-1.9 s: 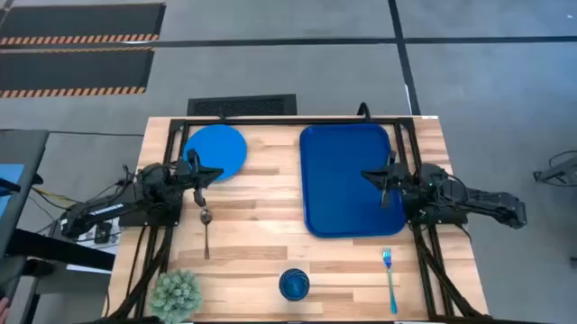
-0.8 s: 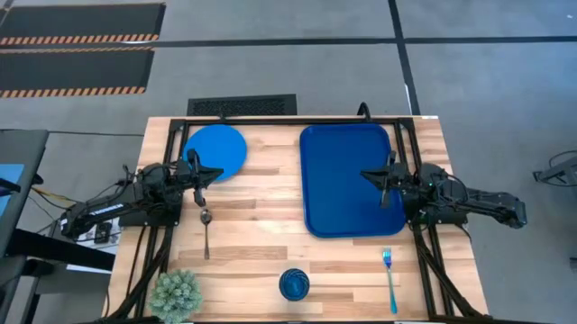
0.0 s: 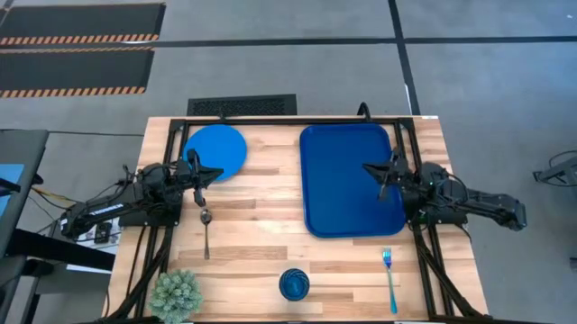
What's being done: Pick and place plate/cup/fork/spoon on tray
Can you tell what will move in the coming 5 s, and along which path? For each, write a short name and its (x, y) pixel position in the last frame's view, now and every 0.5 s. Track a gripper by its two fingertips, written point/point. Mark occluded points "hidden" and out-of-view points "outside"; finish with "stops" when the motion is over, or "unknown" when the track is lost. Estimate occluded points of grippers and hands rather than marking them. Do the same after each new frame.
robot's right gripper: (362, 165)/(363, 162) (364, 161)/(365, 158) (367, 155)/(368, 153) (368, 147)/(368, 147) (333, 159)/(334, 158) (306, 179)/(308, 178) (293, 184)/(303, 181) (302, 180)/(309, 177) (302, 180)/(306, 179) stops

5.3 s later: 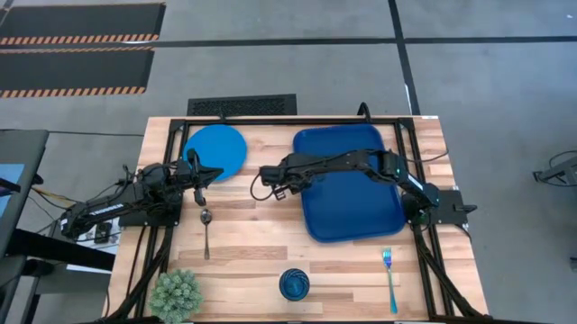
dark blue tray: (348, 183) (343, 177) (337, 177) (332, 176) (322, 178) (304, 182) (300, 183) (306, 182) (311, 180) (311, 184) (306, 193)
robot's right gripper: (301, 184)/(304, 183) (302, 179)/(304, 178) (299, 178)/(301, 176) (296, 184)/(297, 182) (295, 195)/(297, 192) (298, 218)/(298, 215) (305, 221)/(304, 218) (305, 219)/(305, 217) (321, 218)/(321, 216) (314, 230)/(314, 227) (311, 241)/(310, 238)

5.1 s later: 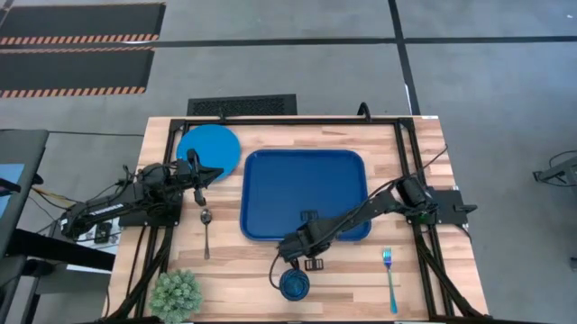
dark blue tray: (305, 194) (304, 200) (306, 201) (307, 202) (307, 202) (307, 202) (299, 200) (298, 205) (302, 207) (307, 206) (307, 206)
robot's right gripper: (309, 242)/(309, 239) (310, 249)/(310, 247) (310, 251)/(310, 247) (312, 253)/(312, 243) (313, 224)/(313, 224) (312, 203)/(312, 203) (309, 202)/(309, 202) (310, 209)/(310, 209) (312, 201)/(312, 199) (371, 188)/(371, 188) (378, 198)/(378, 198)

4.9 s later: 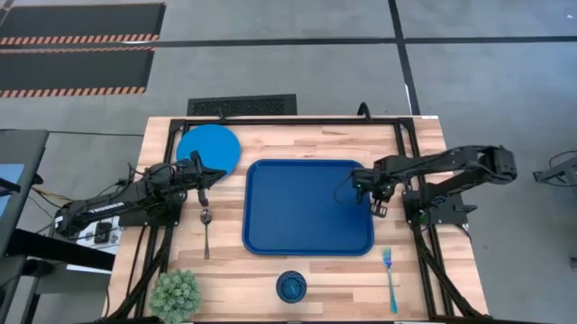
robot's right gripper: (379, 198)/(379, 197) (375, 201)/(375, 200) (368, 195)/(368, 195) (366, 195)/(366, 195) (341, 189)/(341, 189) (310, 176)/(310, 176) (308, 166)/(308, 166) (313, 158)/(313, 157) (314, 165)/(314, 165) stops

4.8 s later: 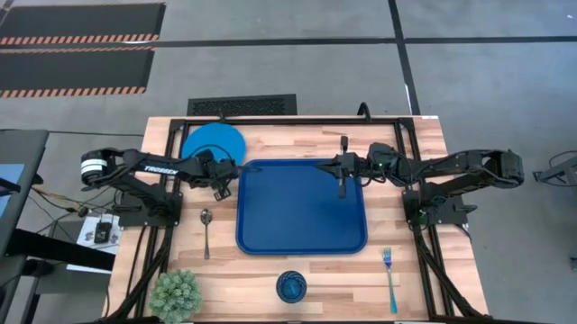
round blue plate: (213, 151) (216, 147) (237, 150) (271, 173) (300, 198) (302, 202) (301, 201) (299, 200) (298, 200) (302, 201) (304, 201)
robot's left gripper: (217, 170)/(219, 175) (218, 163)/(218, 163) (234, 164)/(234, 164) (264, 191)/(264, 191) (290, 217)/(290, 217) (291, 221)/(291, 221) (295, 223)/(295, 223) (292, 223)/(292, 223) (292, 225)/(292, 227) (294, 226)/(294, 229) (296, 226)/(296, 228)
robot's right gripper: (314, 165)/(314, 165) (314, 165)/(314, 165) (315, 165)/(315, 165) (336, 161)/(336, 161) (346, 160)/(346, 160) stops

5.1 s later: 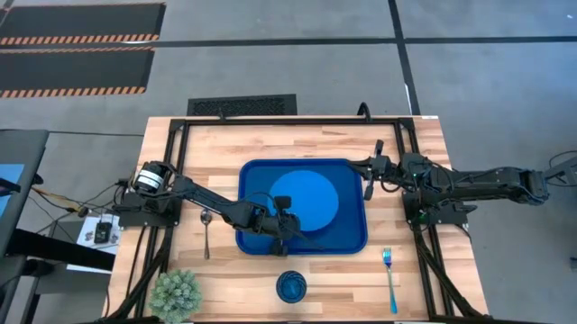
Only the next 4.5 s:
robot's left gripper: (296, 226)/(296, 228) (294, 228)/(294, 230) (292, 230)/(292, 234) (292, 231)/(291, 239) (293, 222)/(292, 229) (283, 220)/(283, 221) (261, 208)/(261, 208) (251, 201)/(251, 201) (251, 205)/(251, 205) (251, 206)/(251, 206)
robot's right gripper: (345, 163)/(345, 163) (345, 163)/(345, 163) (345, 163)/(345, 163) (345, 163)/(345, 163) (345, 163)/(345, 163) (345, 162)/(345, 162) (330, 190)/(330, 190) (311, 236)/(311, 233) (313, 271)/(308, 260) (312, 300)/(303, 290)

